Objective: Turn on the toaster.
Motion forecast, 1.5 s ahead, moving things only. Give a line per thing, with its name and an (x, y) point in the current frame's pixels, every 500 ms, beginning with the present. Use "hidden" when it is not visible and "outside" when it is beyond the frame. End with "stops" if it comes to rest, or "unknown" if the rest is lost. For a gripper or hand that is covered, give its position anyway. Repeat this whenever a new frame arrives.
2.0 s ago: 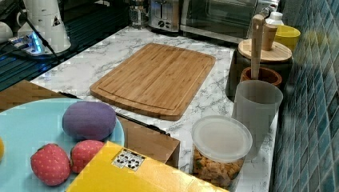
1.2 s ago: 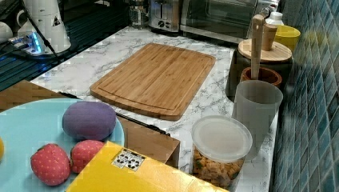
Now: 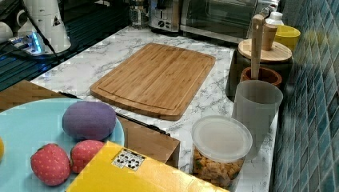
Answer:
toaster lever: (160, 8) (161, 14) stops

